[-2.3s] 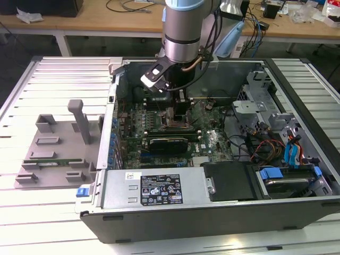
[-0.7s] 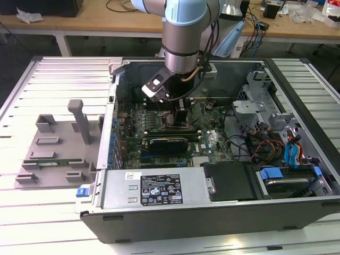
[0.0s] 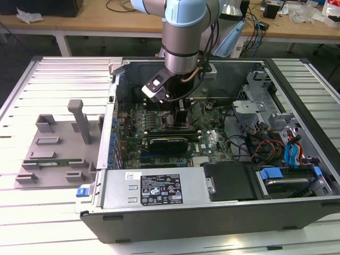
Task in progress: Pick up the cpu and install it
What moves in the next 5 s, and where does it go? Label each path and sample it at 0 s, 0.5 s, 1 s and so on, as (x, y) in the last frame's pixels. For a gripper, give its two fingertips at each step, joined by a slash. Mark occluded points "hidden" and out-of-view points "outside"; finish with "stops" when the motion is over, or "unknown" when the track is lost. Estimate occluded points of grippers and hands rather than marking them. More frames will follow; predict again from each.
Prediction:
gripper: (177, 126)/(174, 116) (177, 127)/(174, 115) (177, 126)/(174, 114) (176, 126)/(173, 114) (177, 126)/(174, 114) (177, 126)/(174, 114) (177, 124)/(174, 111) (177, 121)/(174, 112) stops

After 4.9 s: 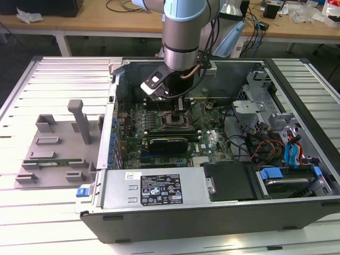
gripper: (175, 119)/(175, 119) (175, 119)/(175, 119) (175, 119)/(175, 119) (174, 118)/(174, 117) (175, 119)/(174, 118) (175, 120)/(175, 120) (178, 120)/(178, 120) (179, 112)/(179, 112) (180, 104)/(180, 104) (180, 101)/(180, 101) (180, 101)/(180, 101)

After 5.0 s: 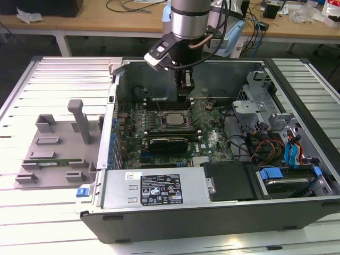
metal CPU socket load plate: (197, 112) (197, 112) (197, 112) (197, 112) (197, 112) (197, 112) (195, 111) (192, 110) (188, 109) (184, 111) (180, 114)
gripper: (180, 101)/(180, 101) (180, 101)/(180, 100) (184, 101)/(184, 101) (187, 101)/(187, 101) (199, 102)/(199, 102) (208, 104)/(208, 104) (206, 106)/(206, 106) (201, 106)/(201, 106) (195, 107)/(195, 106) (191, 107)/(191, 106) (189, 107)/(189, 107)

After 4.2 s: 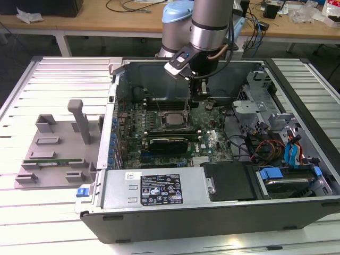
metal CPU socket load plate: (187, 109) (183, 112) (179, 116) (175, 118) stops
gripper: (194, 107)/(194, 106) (190, 107)/(190, 106) (187, 107)/(187, 107) (182, 107)/(181, 107) (171, 114)/(171, 113) (169, 117)/(169, 117) (168, 119)/(168, 118) (172, 119)/(172, 119) (173, 115)/(173, 114) (174, 107)/(174, 107) (175, 102)/(175, 102)

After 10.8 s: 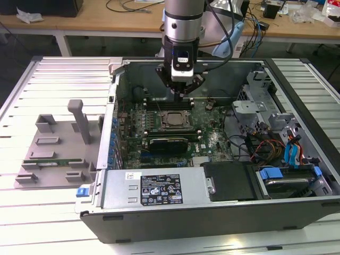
gripper: (178, 102)/(178, 102) (178, 102)/(178, 102) (178, 101)/(178, 101) (178, 101)/(178, 101) (179, 101)/(178, 101) (179, 101)/(178, 101) (179, 101)/(179, 101) (179, 101)/(179, 101) (179, 101)/(179, 101) (177, 101)/(176, 101) (170, 101)/(170, 101)

